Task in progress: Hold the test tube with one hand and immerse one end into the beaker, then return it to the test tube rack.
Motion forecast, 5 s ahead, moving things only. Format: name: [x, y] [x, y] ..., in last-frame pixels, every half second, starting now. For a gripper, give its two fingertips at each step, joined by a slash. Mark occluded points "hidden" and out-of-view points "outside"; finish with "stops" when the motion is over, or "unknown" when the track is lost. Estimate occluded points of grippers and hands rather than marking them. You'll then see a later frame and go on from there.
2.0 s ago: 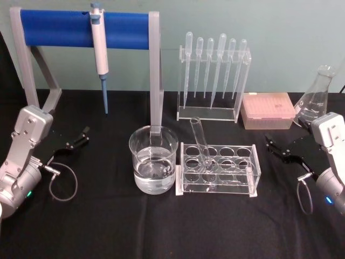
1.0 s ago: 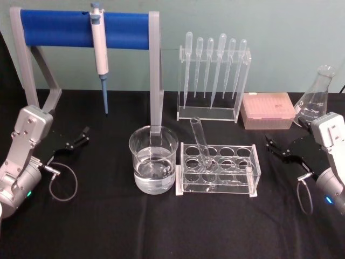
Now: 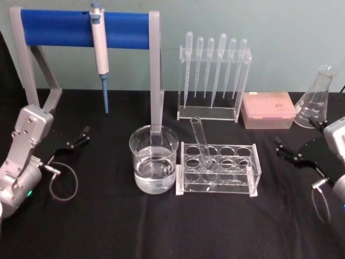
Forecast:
clear glass test tube: [204, 152] [204, 152] [204, 152] [204, 152] [205, 150] [212, 134] [221, 112] stops
robot's right gripper: [277, 142]/[309, 122] [243, 162]/[270, 134] [192, 160]/[215, 130] [185, 148]/[205, 124] [188, 141]/[198, 130] [199, 122]/[205, 116] [213, 92]/[220, 88] stops

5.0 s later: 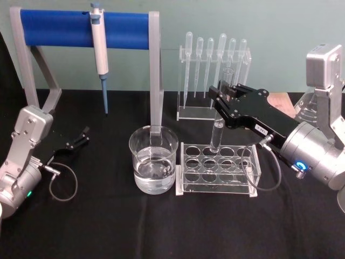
clear glass test tube: [221, 111] [221, 111] [221, 111] [221, 111] [221, 111] [221, 111] [221, 111] [194, 98] [161, 106] [154, 137] [154, 145]
robot's right gripper: [212, 94]/[219, 89] [212, 94]/[219, 89] [212, 94]/[219, 89] [212, 94]/[219, 89] [212, 94]/[219, 89] [212, 94]/[219, 89] [212, 94]/[219, 89] [183, 81]/[190, 75] [143, 88]/[149, 82] [139, 129]/[145, 123] [142, 134]/[148, 128]

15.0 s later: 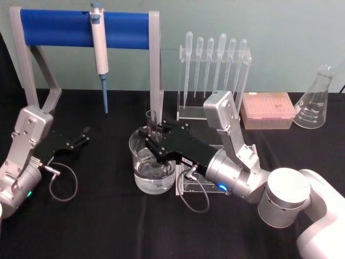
clear glass test tube: [154, 145] [154, 145] [154, 145] [154, 145] [158, 137] [178, 109] [203, 100] [209, 119] [208, 132] [206, 142] [205, 149]
robot's right gripper: [142, 133]/[148, 127] [142, 133]/[148, 127] [142, 133]/[148, 127] [142, 133]/[148, 127] [142, 123]/[148, 117] [148, 79]/[155, 72] [198, 86]/[205, 81] [200, 106]/[206, 101] [196, 117]/[203, 112] [192, 127]/[198, 122] [188, 136]/[199, 126]

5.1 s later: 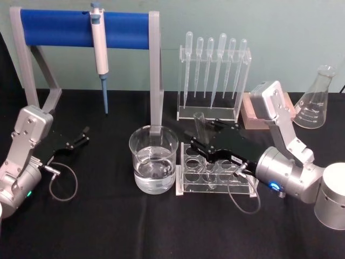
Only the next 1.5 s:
robot's right gripper: [189, 137]/[201, 126] [225, 152]/[249, 130] [268, 126]/[302, 112] [265, 126]/[299, 115]

